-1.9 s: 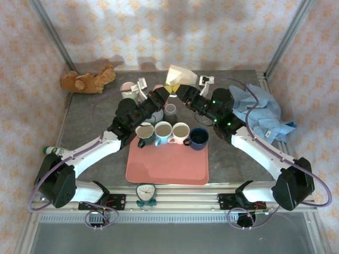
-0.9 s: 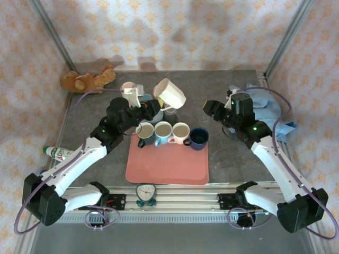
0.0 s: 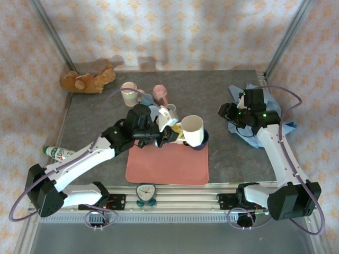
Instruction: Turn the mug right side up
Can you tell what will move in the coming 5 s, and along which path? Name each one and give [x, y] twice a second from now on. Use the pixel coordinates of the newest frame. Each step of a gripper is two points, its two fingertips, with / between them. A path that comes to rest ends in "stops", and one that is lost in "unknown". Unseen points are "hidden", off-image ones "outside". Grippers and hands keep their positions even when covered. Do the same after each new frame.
cream faceted mug: [192, 131] [203, 149] [201, 156] stops
robot's left gripper: [181, 130]/[182, 132] [193, 146]/[194, 149] [191, 153]/[192, 156] [190, 152]/[191, 155] [191, 151]/[192, 154] [187, 146]/[189, 155] [165, 119]/[172, 128] [137, 117]/[146, 119] [132, 116]/[141, 119] stops
robot's right gripper: [221, 112]/[229, 117] [224, 114]/[232, 119] [224, 114]/[232, 119] [223, 123]/[231, 127] [223, 125]/[231, 129] [223, 125]/[231, 129] [211, 123]/[219, 125] [182, 114]/[189, 114] [176, 113]/[182, 110] [174, 114]/[181, 112] [171, 110]/[178, 107]

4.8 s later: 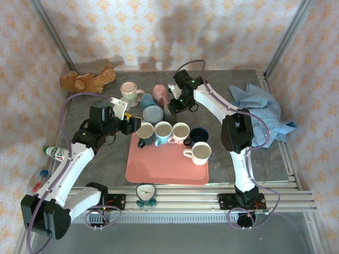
gray mug: [170, 113] [170, 112] [169, 112] [169, 111] [170, 111] [170, 109] [171, 100] [172, 89] [172, 79] [172, 74] [172, 70]
robot's left gripper: [131, 115]/[141, 119] [130, 115]/[140, 119] [130, 115]/[140, 119] [130, 115]/[140, 119] [131, 116]/[140, 119] [130, 116]/[140, 119] [130, 116]/[140, 119] [130, 114]/[139, 116] [134, 106]/[142, 106] [153, 99]/[156, 98] [160, 96]/[161, 93]
robot's right gripper: [172, 112]/[180, 109] [172, 112]/[179, 109] [174, 119]/[181, 116] [174, 116]/[179, 113] [174, 116]/[177, 114] [175, 116]/[177, 115] [176, 107]/[178, 106] [177, 95]/[178, 94] [176, 88]/[178, 87] [173, 84]/[174, 84] [173, 82]/[174, 82]

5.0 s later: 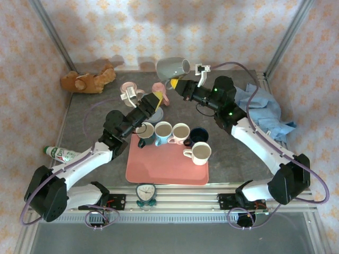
gray mug: [172, 70] [173, 71] [171, 72] [169, 74] [170, 74] [171, 75] [165, 77] [152, 85] [141, 103] [148, 123] [162, 143]
robot's left gripper: [160, 96]/[161, 93] [163, 93]/[162, 90] [164, 89]/[163, 85] [167, 89]/[166, 86] [166, 86]/[166, 86] [167, 87]/[167, 86] [161, 88]/[161, 87] [147, 97]/[149, 97] [134, 109]/[136, 110] [139, 127]/[140, 129] [152, 143]/[153, 145]
robot's right gripper: [173, 82]/[174, 81] [173, 83]/[174, 83] [172, 84]/[172, 84] [170, 86]/[171, 86] [170, 86]/[171, 86] [171, 86]/[174, 86] [176, 93]/[183, 93] [192, 98]/[202, 98] [197, 101]/[207, 101] [196, 103]/[207, 103] [199, 115]/[208, 115]

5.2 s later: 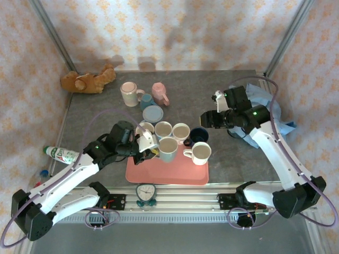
gray mug: [167, 150] [171, 153] [173, 152] [175, 150] stops
robot's left gripper: [157, 149]/[157, 151] [160, 153]/[161, 155] [164, 153]/[164, 155] [165, 151]/[166, 153] [166, 150]/[166, 152] [164, 148]/[166, 153] [153, 133]/[160, 143] [127, 107]/[140, 107] [120, 102]/[131, 98] [133, 97]/[135, 97] [135, 95]/[135, 95]
robot's right gripper: [202, 121]/[212, 121] [205, 126]/[215, 125] [205, 127]/[215, 126] [205, 127]/[215, 126] [205, 126]/[215, 126] [205, 126]/[215, 126] [204, 124]/[214, 124] [196, 114]/[205, 114] [192, 112]/[201, 113] [191, 110]/[200, 111] [191, 109]/[199, 110]

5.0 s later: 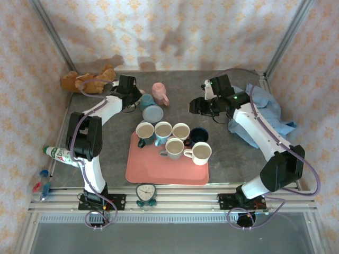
large iridescent pink mug: [130, 94] [125, 90] [125, 90] [125, 90] [125, 90] [125, 90] [125, 90] [124, 89] [125, 87] [127, 85] [130, 82]
robot's left gripper: [135, 95]/[135, 95] [123, 92]/[123, 92] [125, 93]/[132, 88] [123, 92]/[132, 89] [125, 92]/[133, 89] [125, 92]/[132, 90] [125, 94]/[131, 92] [124, 92]/[127, 91] [124, 93]/[127, 93] [123, 88]/[125, 86] [124, 88]/[126, 86]
robot's right gripper: [191, 109]/[199, 110] [190, 108]/[198, 109] [190, 108]/[199, 109] [191, 108]/[200, 109] [191, 108]/[200, 109] [191, 108]/[199, 109] [191, 108]/[199, 109] [191, 107]/[199, 108] [191, 107]/[199, 108] [189, 103]/[197, 106] [179, 98]/[184, 106]

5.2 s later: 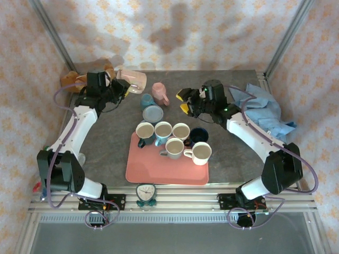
large iridescent pink mug: [131, 81] [136, 80] [146, 81] [147, 81] [146, 81] [145, 83] [147, 87] [152, 94] [156, 100] [159, 120] [160, 144]
robot's left gripper: [128, 87]/[129, 85] [134, 88]/[134, 85] [142, 89]/[142, 86] [143, 89]/[143, 87] [143, 90]/[143, 87] [143, 91]/[143, 89] [142, 100]/[143, 90] [133, 97]/[140, 91] [125, 104]/[135, 102] [120, 106]/[130, 106] [124, 116]/[134, 120]
robot's right gripper: [177, 96]/[181, 105] [170, 90]/[171, 100] [159, 89]/[158, 97] [155, 89]/[154, 96] [153, 86]/[153, 91] [152, 87]/[152, 90] [152, 90]/[153, 92] [157, 92]/[159, 94] [164, 102]/[166, 101] [176, 123]/[178, 120] [172, 144]/[173, 141]

